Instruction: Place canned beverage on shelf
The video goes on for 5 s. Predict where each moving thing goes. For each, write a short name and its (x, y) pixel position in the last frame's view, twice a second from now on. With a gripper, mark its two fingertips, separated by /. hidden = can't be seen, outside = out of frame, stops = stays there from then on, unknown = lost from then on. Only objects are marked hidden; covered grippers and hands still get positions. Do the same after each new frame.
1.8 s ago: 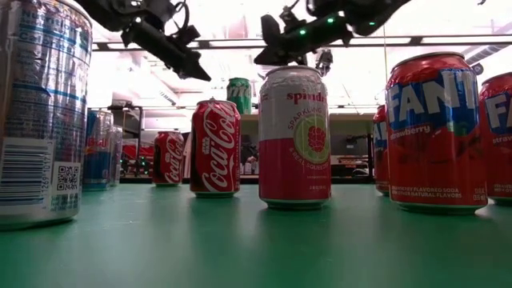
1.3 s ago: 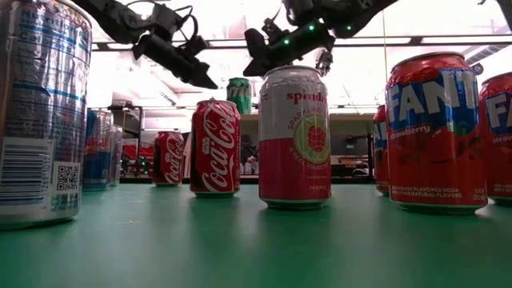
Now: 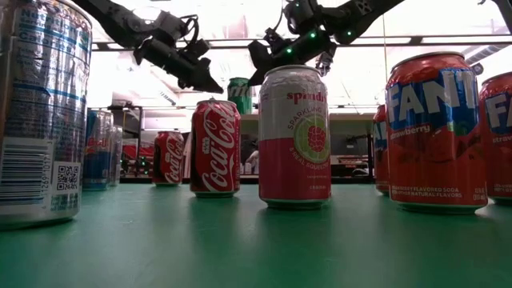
robot's left gripper: (222, 93)/(222, 93) (212, 78)/(212, 78) (204, 63)/(204, 63) (203, 61)/(203, 61) (209, 48)/(209, 48) outside outside outside outside outside outside
robot's right gripper: (250, 84)/(250, 84) (246, 91)/(246, 91) (241, 101)/(241, 102) (242, 101)/(242, 101) (241, 77)/(241, 77) (241, 47)/(241, 47) (268, 21)/(268, 21) (314, 27)/(314, 27) (311, 30)/(311, 31) (297, 21)/(297, 21) (310, 41)/(310, 41)

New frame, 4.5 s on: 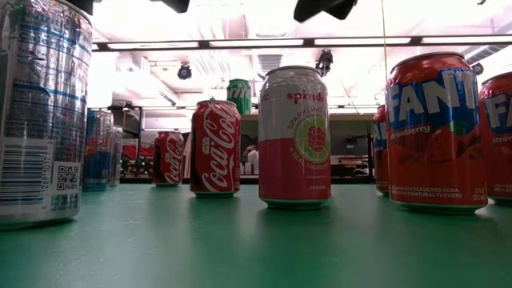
white and pink Spindrift can: (294, 138) (294, 138) (294, 138) (294, 138) (294, 138) (294, 138) (294, 138) (281, 99) (264, 50) (271, 30) (305, 58)
robot's right gripper: (297, 21)/(297, 21) (310, 41)/(310, 41) (310, 47)/(308, 53) (304, 41)/(300, 71) (306, 58)/(307, 85) (302, 83)/(305, 104) (287, 89)/(293, 112) (277, 97)/(283, 114) (247, 12)/(258, 44) outside/(275, 12) (295, 45)/(307, 51)

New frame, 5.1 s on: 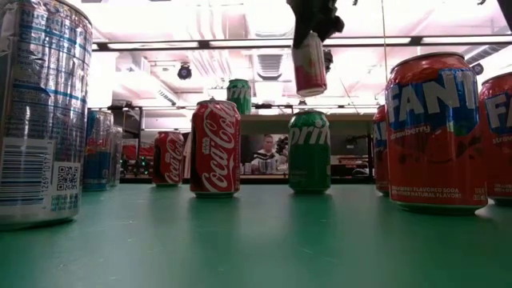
white and pink Spindrift can: (309, 64) (318, 73) (331, 90) (334, 93) stops
robot's right gripper: (298, 49)/(309, 55) (308, 59)/(318, 65) (323, 75)/(332, 81) (325, 82)/(334, 87) (324, 83)/(334, 88) (323, 82)/(335, 90) (320, 66)/(333, 73) (315, 13)/(323, 26) (335, 27)/(338, 30) (329, 51)/(329, 51) (321, 49)/(321, 49)

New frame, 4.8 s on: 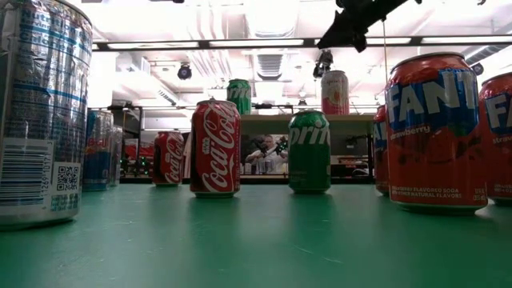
robot's right gripper: (317, 47)/(318, 47) (330, 48)/(330, 48) (341, 43)/(341, 43) (340, 46)/(340, 47) (340, 46)/(340, 47) (336, 42)/(336, 42) (327, 64)/(327, 64) (330, 47)/(330, 48) (324, 32)/(324, 33) (348, 54)/(348, 54) (355, 73)/(355, 73)

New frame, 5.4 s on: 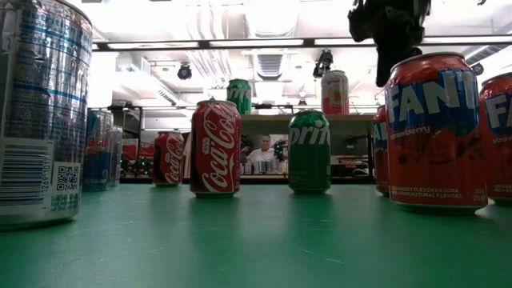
red strawberry Fanta can: (398, 149) (398, 149) (398, 149) (398, 149) (398, 149) (398, 149) (391, 140) (352, 99) (313, 57) (318, 57) (348, 66)
robot's right gripper: (380, 86)/(380, 86) (391, 78)/(391, 78) (398, 71)/(405, 76) (386, 72)/(416, 86) (377, 94)/(408, 104) (380, 127)/(409, 128) (388, 117)/(411, 119) (349, 31)/(366, 49) (307, 28)/(315, 44) (318, 43)/(325, 53) (351, 50)/(358, 60)

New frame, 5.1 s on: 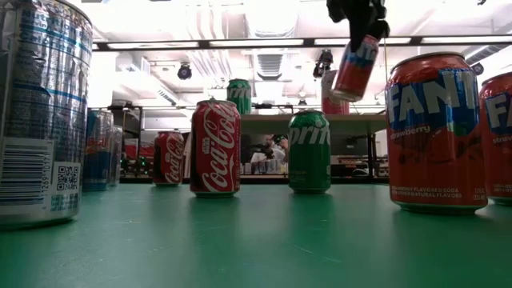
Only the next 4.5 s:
red strawberry Fanta can: (355, 68) (370, 84) (366, 87) stops
robot's left gripper: outside outside outside outside outside outside outside outside outside (222, 6)/(222, 6)
robot's right gripper: (355, 54)/(363, 63) (367, 73)/(375, 77) (364, 76)/(372, 80) (362, 74)/(371, 79) (363, 73)/(372, 77) (353, 48)/(364, 54) (354, 16)/(357, 26) (354, 40)/(354, 40) (356, 59)/(357, 60) (368, 54)/(369, 55)

